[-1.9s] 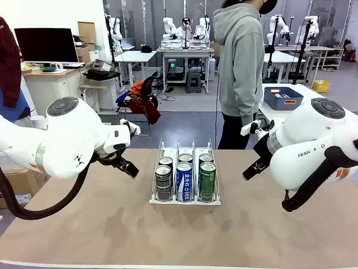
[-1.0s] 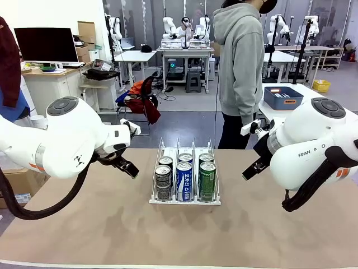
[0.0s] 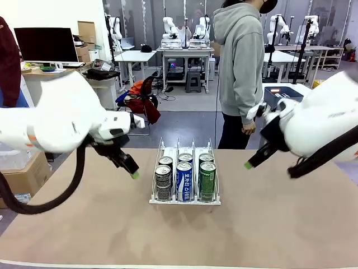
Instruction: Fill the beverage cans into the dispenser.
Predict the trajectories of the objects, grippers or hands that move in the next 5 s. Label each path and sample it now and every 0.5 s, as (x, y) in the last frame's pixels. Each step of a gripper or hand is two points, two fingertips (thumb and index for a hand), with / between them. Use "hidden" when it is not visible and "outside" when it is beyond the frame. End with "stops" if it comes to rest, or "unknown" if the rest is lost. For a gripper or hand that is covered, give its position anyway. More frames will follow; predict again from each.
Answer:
robot's left gripper: (136, 178)/(121, 167) (116, 138)/(106, 131) (112, 130)/(102, 123) (108, 122)/(100, 117) (94, 61)/(91, 65) (94, 44)/(87, 45) (95, 44)/(88, 45) (99, 40)/(92, 39) (101, 42)/(94, 41) (101, 42)/(94, 41) (99, 37)/(95, 37)
robot's right gripper: (261, 155)/(247, 167) (284, 129)/(275, 139) (294, 127)/(284, 135) (308, 104)/(298, 113) (320, 64)/(314, 68) (341, 38)/(331, 41) (341, 39)/(330, 42) (329, 37)/(318, 41) (331, 34)/(320, 38) (331, 34)/(320, 38) (338, 32)/(328, 36)

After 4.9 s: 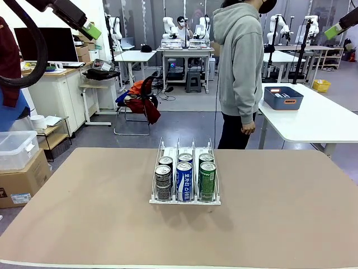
blue plastic bin: (283, 98) (283, 98) (283, 98) (283, 98) (283, 98) (283, 98) (283, 98) (283, 98) (281, 93) (278, 84) (273, 82)
blue Pocari Sweat can: (281, 97) (281, 97) (281, 97) (281, 97) (281, 97) (281, 97) (281, 97) hidden hidden hidden (264, 82)
hand on the left: (254, 131)/(251, 134) (254, 131)/(251, 134) (254, 131)/(251, 134) (254, 131)/(251, 134) (254, 130)/(251, 134) (254, 130)/(251, 133) (259, 126)/(256, 129) (285, 108)/(281, 112) (288, 94)/(285, 98) (278, 83)/(274, 88) (259, 78)/(258, 84)

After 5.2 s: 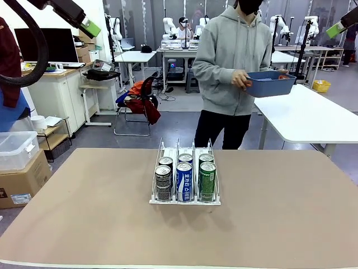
blue plastic bin: (270, 83) (220, 92) (183, 94) (163, 99) (160, 101) (165, 101) (175, 98) (175, 101) (176, 98) (178, 94) (182, 93)
blue Pocari Sweat can: (264, 82) hidden (175, 91) (163, 95) (160, 96) (166, 97) (174, 94) (177, 96) (151, 81) (126, 65) (117, 60)
hand on the left: (249, 77)/(250, 85) (194, 82)/(191, 90) (154, 85)/(149, 92) (133, 91)/(129, 99) (130, 93)/(126, 101) (135, 93)/(131, 101) (167, 87)/(168, 92) (175, 92)/(171, 97) (152, 79)/(143, 85) (130, 66)/(116, 73) (124, 61)/(106, 68)
hand on the right: (283, 71)/(289, 75) (243, 79)/(248, 88) (211, 80)/(217, 96) (190, 86)/(198, 102) (188, 88)/(195, 104) (194, 88)/(201, 105) (202, 85)/(211, 102) (201, 84)/(212, 101) (203, 83)/(212, 99) (204, 81)/(213, 98) (209, 80)/(218, 96)

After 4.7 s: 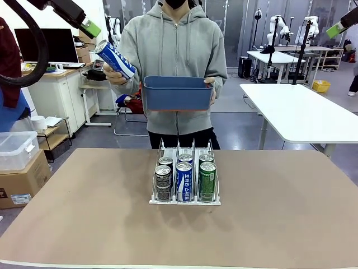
blue plastic bin: (178, 93) (185, 92) (192, 91) (191, 94) (190, 96) stops
hand on the left: (121, 61)/(105, 68) (127, 61)/(107, 68) (133, 61)/(110, 67) (132, 60)/(109, 67) (131, 60)/(108, 67) (129, 58)/(106, 67) (128, 57)/(105, 67) (127, 56)/(105, 66) stops
hand on the right: (205, 81)/(213, 97) (212, 79)/(221, 96) (220, 77)/(229, 94) (219, 80)/(228, 97) (218, 83)/(227, 100) stops
robot's left gripper: (98, 35)/(95, 36) (98, 35)/(95, 36) (98, 35)/(95, 36) (100, 34)/(93, 33) (107, 43)/(97, 37) (111, 53)/(102, 46) (113, 56)/(104, 50) (114, 57)/(106, 51) (113, 56)/(110, 54) (113, 56)/(107, 53) (113, 58)/(107, 54)

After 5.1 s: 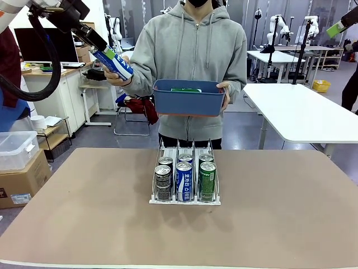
blue Pocari Sweat can: (113, 61) (113, 61) (113, 61) (113, 62) (113, 62) (113, 63) (111, 74) (103, 92) (99, 104) (101, 113) (109, 128)
hand on the left: (125, 56)/(103, 67) (125, 56)/(103, 67) (125, 56)/(103, 67) (125, 53)/(97, 69) (138, 68)/(125, 91) (151, 77)/(150, 100) (156, 76)/(154, 99) stops
hand on the right: (216, 86)/(225, 101) (216, 85)/(225, 101) (216, 85)/(224, 101) (213, 85)/(222, 101) (210, 84)/(218, 101) (213, 80)/(220, 98) (217, 79)/(224, 96) stops
robot's left gripper: (113, 58)/(107, 54) (113, 58)/(107, 54) (113, 58)/(107, 54) (113, 58)/(107, 55) (113, 59)/(107, 55) (114, 59)/(108, 56) (113, 64)/(108, 60) (101, 89)/(97, 80) (96, 109)/(94, 98) (96, 111)/(94, 99) (101, 122)/(99, 110)

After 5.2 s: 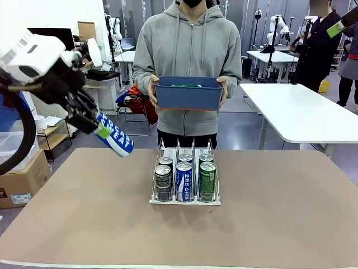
blue Pocari Sweat can: (112, 134) (135, 164) (156, 175) (167, 180) (172, 181) (177, 181) (178, 182) (180, 180) (180, 175) (184, 174) (186, 178)
blue Pocari Sweat can: (184, 182) (184, 182) (184, 182) (184, 182) (184, 182) (184, 182) (185, 181) (186, 179) (189, 174) (189, 171) (189, 170)
blue Pocari Sweat can: (185, 171) (185, 171) (185, 171) (185, 171) (185, 171) (185, 171) (185, 171) (185, 169) (186, 164) (186, 162) (186, 161)
robot's left gripper: (107, 134)/(105, 121) (129, 168)/(132, 152) (157, 182)/(160, 166) (160, 183)/(164, 168) (168, 180)/(167, 166) (177, 183)/(174, 169) (178, 184)/(175, 170) (181, 182)/(178, 168) (182, 178)/(179, 165) (187, 176)/(183, 164) (188, 181)/(185, 169)

